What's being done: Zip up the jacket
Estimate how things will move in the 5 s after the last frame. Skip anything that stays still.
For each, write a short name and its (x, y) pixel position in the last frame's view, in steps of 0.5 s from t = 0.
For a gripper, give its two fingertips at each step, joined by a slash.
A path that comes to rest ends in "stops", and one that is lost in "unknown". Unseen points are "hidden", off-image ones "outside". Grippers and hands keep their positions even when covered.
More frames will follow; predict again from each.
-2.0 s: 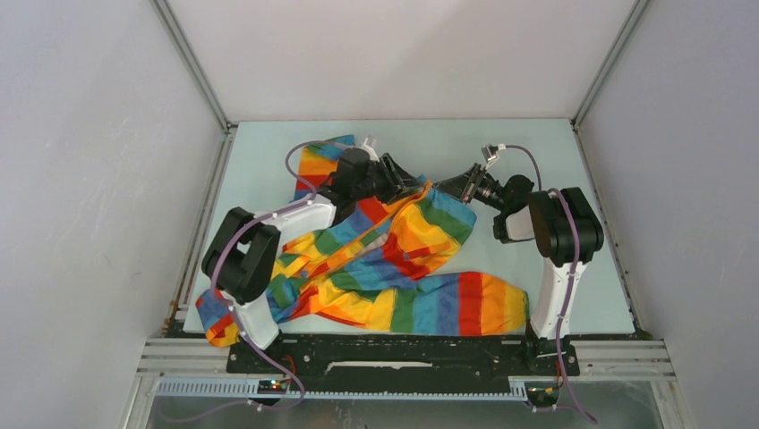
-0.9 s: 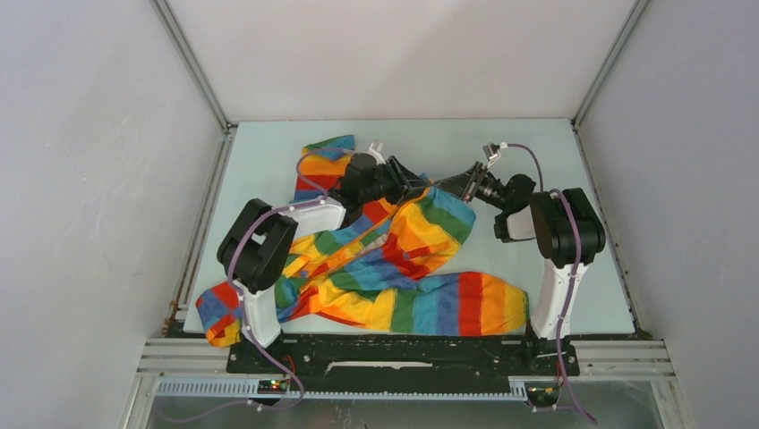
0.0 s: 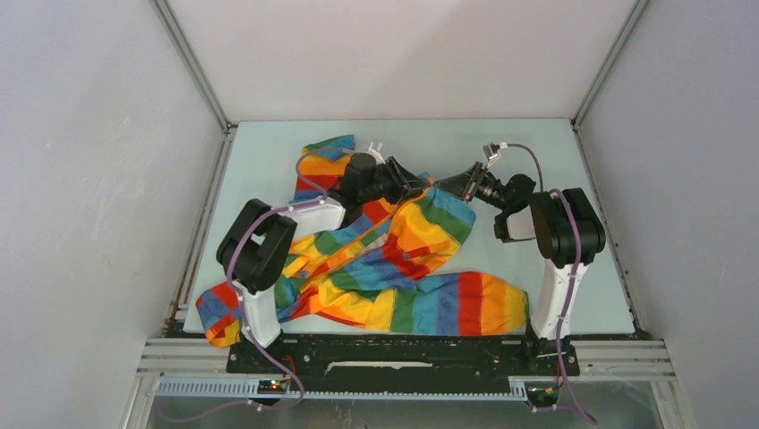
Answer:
robot's left gripper: (425, 189)/(429, 184) (408, 190)/(424, 183) (420, 166)/(436, 168) (426, 182)/(430, 182) (426, 188)/(426, 188) (424, 187)/(424, 187) (423, 190)/(423, 190) stops

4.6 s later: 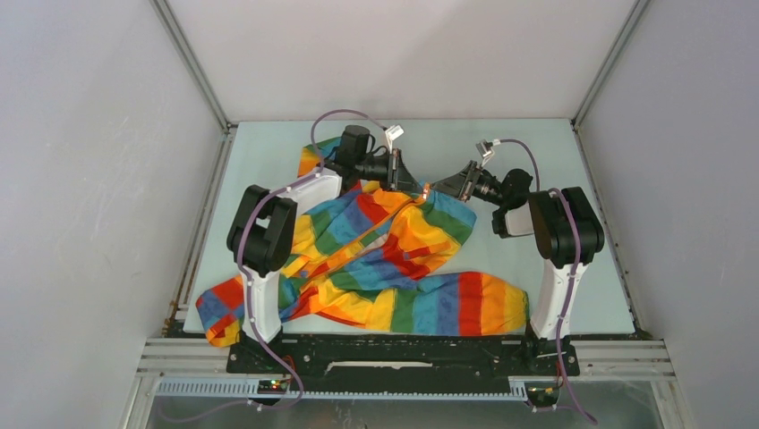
robot's left gripper: (423, 191)/(423, 191) (413, 192)/(419, 191) (399, 194)/(409, 188) (424, 197)/(426, 189) (424, 195)/(426, 186) (423, 196)/(425, 188) (416, 205)/(423, 194) (414, 203)/(420, 196) (416, 190)/(422, 183) stops

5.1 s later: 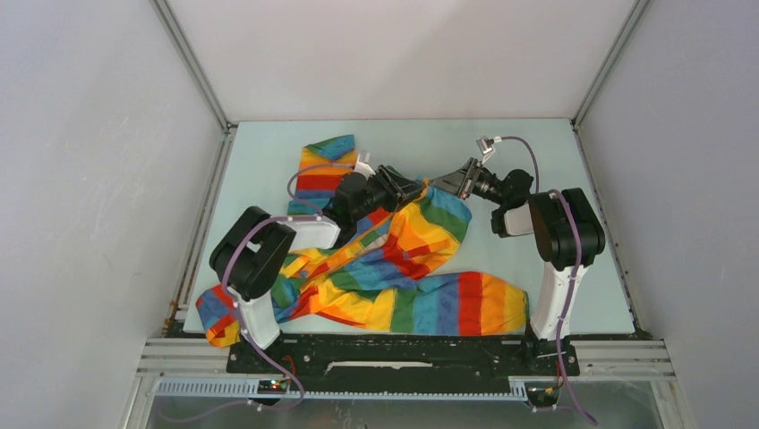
robot's left gripper: (420, 190)/(423, 184) (420, 189)/(422, 185) (420, 189)/(421, 185) (420, 189)/(421, 187) (420, 190)/(420, 190) (418, 196)/(418, 196) (380, 224)/(380, 224) (320, 266)/(320, 266) (291, 273)/(292, 271) (271, 266)/(293, 245) (267, 187)/(291, 191)
robot's right gripper: (429, 181)/(429, 181) (428, 182)/(428, 182) (428, 182)/(428, 182) (428, 182)/(428, 182) (428, 183)/(428, 183) (431, 177)/(431, 177) (454, 165)/(454, 165) (461, 162)/(461, 162) (463, 167)/(463, 167) (475, 168)/(494, 180) (510, 195)/(547, 196)

